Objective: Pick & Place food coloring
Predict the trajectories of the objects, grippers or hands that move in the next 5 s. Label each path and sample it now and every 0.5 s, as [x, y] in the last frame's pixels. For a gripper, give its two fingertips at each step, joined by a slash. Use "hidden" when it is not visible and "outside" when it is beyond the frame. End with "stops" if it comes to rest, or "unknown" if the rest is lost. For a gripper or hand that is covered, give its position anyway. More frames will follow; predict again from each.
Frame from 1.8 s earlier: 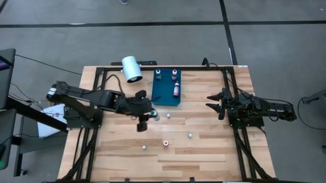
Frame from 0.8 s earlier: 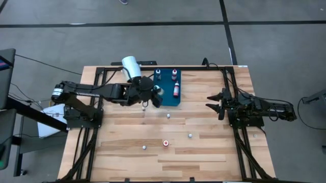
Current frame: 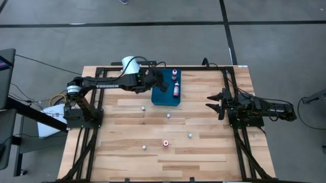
robot's left gripper: [159, 75]/[162, 77] [160, 75]/[163, 77] [163, 69]/[166, 71] [165, 65]/[168, 67] [168, 66]/[171, 68] [167, 67]/[169, 69] [167, 71]/[170, 73] [168, 71]/[171, 73] [167, 70]/[170, 72] stops

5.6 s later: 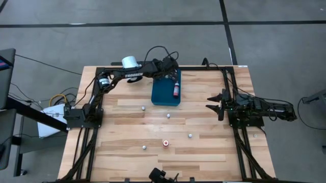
robot's left gripper: [165, 66]/[171, 70] [157, 65]/[163, 70] [150, 72]/[155, 78] [151, 76]/[157, 83] [152, 86]/[159, 93] [140, 97]/[147, 103] [126, 99]/[132, 103] [121, 103]/[126, 106] [123, 103]/[127, 105] [132, 102]/[138, 105] [137, 103]/[144, 107]

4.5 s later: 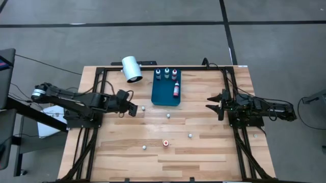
robot's left gripper: [132, 102]/[138, 105] [137, 103]/[144, 107] [140, 106]/[147, 109] [141, 107]/[148, 111] [142, 106]/[148, 109] [143, 107]/[146, 108] [143, 107]/[145, 108] [146, 102]/[147, 103] [154, 91]/[156, 92] [155, 90]/[156, 91] [163, 86]/[164, 88]

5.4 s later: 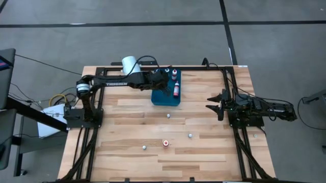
robot's left gripper: [164, 83]/[166, 84] [164, 80]/[165, 82] [163, 81]/[164, 82] [160, 85]/[161, 86] [158, 85]/[160, 86] [159, 86]/[160, 87] [159, 87]/[161, 88] [159, 86]/[163, 89] [159, 83]/[163, 86] [154, 85]/[158, 88] [149, 99]/[152, 104]

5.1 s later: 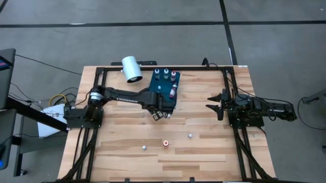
robot's left gripper: [149, 101]/[152, 106] [150, 112]/[153, 117] [151, 130]/[153, 135] [157, 145]/[160, 150] [164, 147]/[167, 152] [165, 145]/[168, 150] [165, 141]/[169, 145] [164, 139]/[168, 144] [164, 138]/[168, 142] [165, 137]/[169, 142] [164, 136]/[171, 143]

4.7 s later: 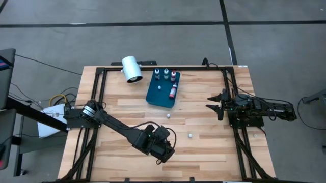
robot's left gripper: [165, 136]/[170, 141] [163, 138]/[170, 146] [162, 137]/[169, 145] [163, 139]/[170, 146] [163, 137]/[170, 144] [165, 140]/[168, 144] [165, 136]/[169, 140] [163, 113]/[167, 117] [160, 99]/[164, 103] [162, 84]/[166, 87] [161, 68]/[165, 71]

